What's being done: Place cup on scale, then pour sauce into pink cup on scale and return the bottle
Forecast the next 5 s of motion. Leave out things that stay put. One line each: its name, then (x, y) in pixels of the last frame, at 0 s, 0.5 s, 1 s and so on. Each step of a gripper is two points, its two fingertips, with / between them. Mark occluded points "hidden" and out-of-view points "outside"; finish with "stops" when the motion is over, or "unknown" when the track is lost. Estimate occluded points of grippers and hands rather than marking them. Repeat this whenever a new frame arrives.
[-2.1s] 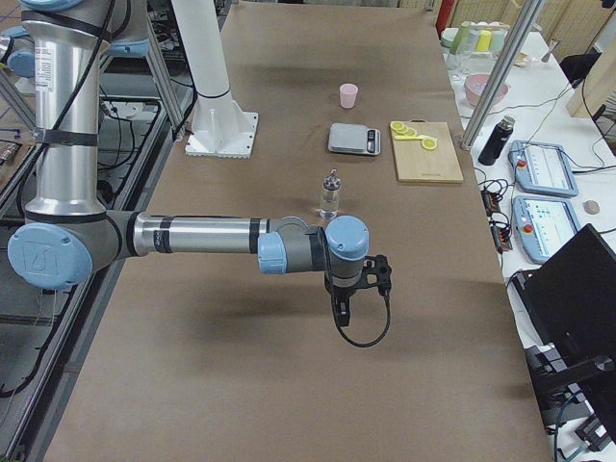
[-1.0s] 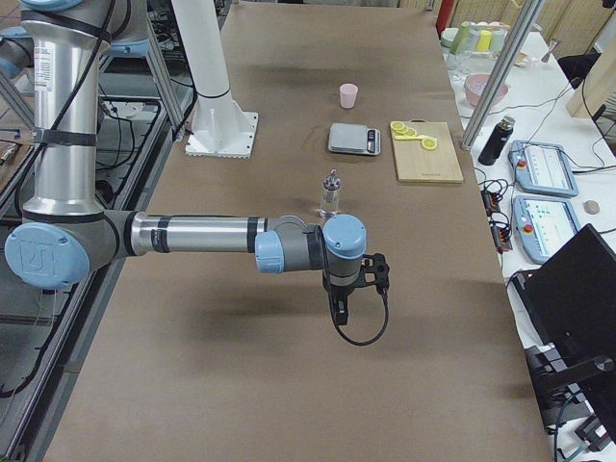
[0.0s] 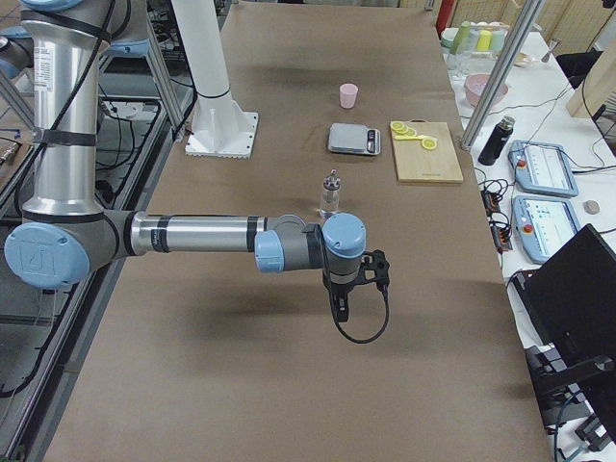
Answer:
robot's left gripper: outside outside (354, 12)/(356, 20) (349, 52)/(353, 60) (352, 74)/(356, 84) (350, 78)/(354, 88) (346, 83)/(350, 92) (345, 87)/(347, 92) (346, 87)/(347, 88) (354, 82)/(354, 82) (355, 95)/(356, 95)
robot's right gripper: (336, 282)/(339, 315) (336, 282)/(340, 315) (336, 282)/(340, 314) (336, 281)/(340, 313) (336, 279)/(340, 312) (336, 279)/(340, 311) (336, 278)/(340, 310) (336, 278)/(340, 310) (336, 277)/(340, 310) (338, 269)/(342, 301) (339, 232)/(344, 261)

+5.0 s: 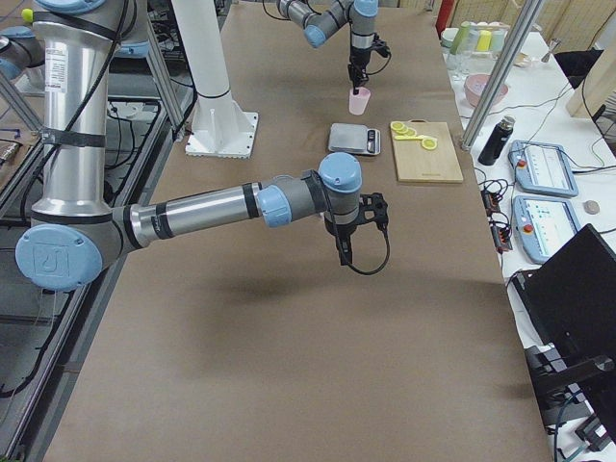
pink cup: (359, 101) (355, 115) (351, 124) stops
robot's left gripper: (355, 95)/(356, 95) (348, 112)/(348, 113) (348, 118)/(349, 118) (348, 105)/(355, 114) (352, 81)/(360, 91) (351, 76)/(359, 85) stops
robot's right gripper: (339, 232)/(344, 261) (337, 216)/(343, 244) (336, 211)/(341, 239) (333, 199)/(340, 227) (316, 165)/(317, 193) (300, 165)/(300, 191) (296, 170)/(295, 193) (299, 177)/(299, 198) (305, 186)/(309, 206) (308, 190)/(312, 209) (312, 194)/(317, 213)

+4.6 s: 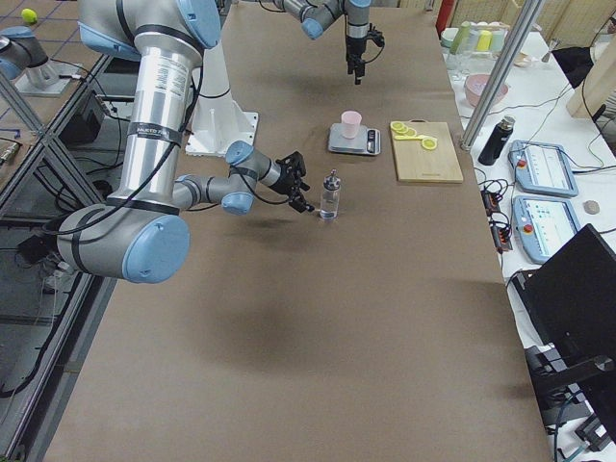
clear glass sauce bottle with metal spout: (330, 196) (330, 196) (330, 196) (330, 196) (330, 196) (330, 196) (330, 196) (336, 187) (343, 177) (353, 165) (366, 158)
robot's right gripper: (309, 191)/(313, 210) (313, 194)/(317, 213) (318, 196)/(323, 215) (322, 193)/(327, 211) (324, 193)/(329, 211) (328, 192)/(333, 210) (331, 192)/(336, 208) (336, 187)/(339, 200) (344, 174)/(349, 188) (355, 159)/(364, 170) (369, 159)/(379, 166)

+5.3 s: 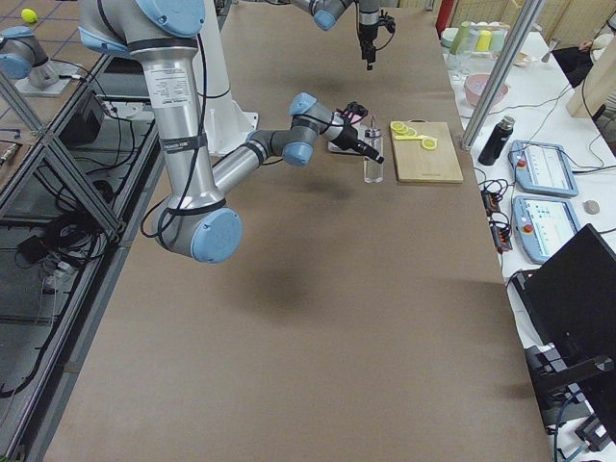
clear glass sauce bottle with metal spout: (373, 154) (366, 150) (362, 150) (359, 151) (363, 149) (368, 146) (372, 142) (375, 137) (373, 136) (370, 135) (367, 131)
robot's left gripper: (364, 61)/(369, 71) (369, 49)/(373, 59) (370, 46)/(373, 57) (373, 43)/(375, 55) stops
robot's right gripper: (372, 158)/(382, 162) (367, 153)/(376, 153) (361, 153)/(369, 148) (358, 152)/(365, 144) (363, 154)/(370, 144) (369, 152)/(377, 141) (375, 147)/(382, 135) (378, 143)/(384, 129) (376, 143)/(381, 128) (374, 141)/(378, 127) (371, 139)/(375, 125)

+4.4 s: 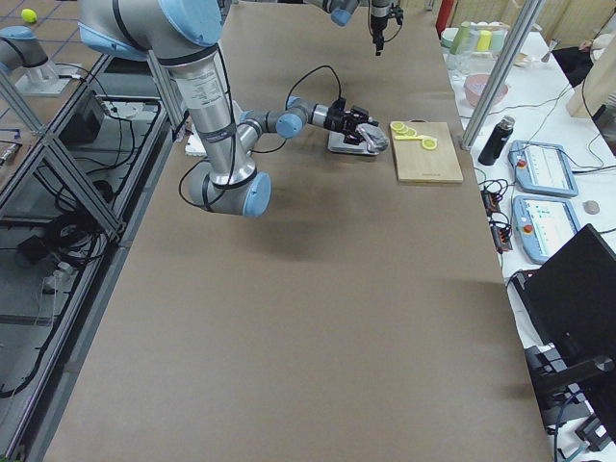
clear glass sauce bottle with metal spout: (371, 136) (368, 132) (365, 128) (364, 135) (366, 166) (367, 199) (371, 203) (374, 205) (376, 208) stops
robot's right gripper: (374, 141)/(378, 127) (371, 139)/(376, 125) (366, 137)/(372, 128) (366, 141)/(373, 138) (367, 170)/(374, 174) (367, 201)/(372, 212) (372, 202)/(374, 217) (376, 203)/(378, 218) (380, 208)/(383, 221) stops

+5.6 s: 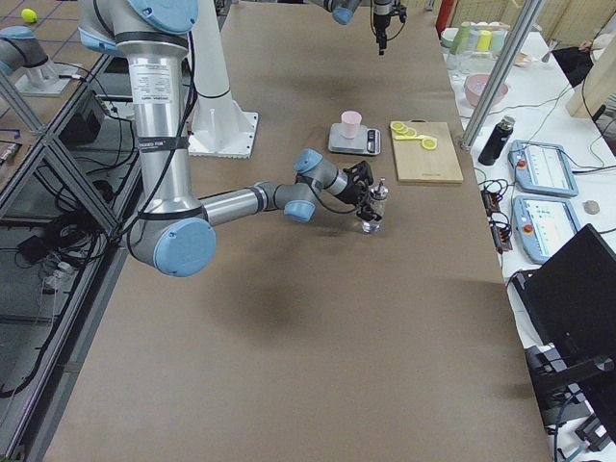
robot's left gripper: (378, 44)/(381, 55) (378, 44)/(381, 56) (378, 44)/(381, 56) (378, 44)/(381, 56) (378, 44)/(381, 56) (378, 44)/(381, 56) (379, 44)/(381, 55) (385, 32)/(388, 43) (390, 5)/(390, 16) outside outside/(361, 2)
robot's right gripper: (377, 206)/(380, 220) (375, 207)/(378, 220) (374, 205)/(378, 222) (366, 206)/(370, 225) (350, 205)/(354, 225) (336, 195)/(340, 216) (347, 192)/(352, 215) (349, 217)/(355, 240) (344, 266)/(347, 297) (343, 293)/(344, 327) (345, 297)/(347, 331)

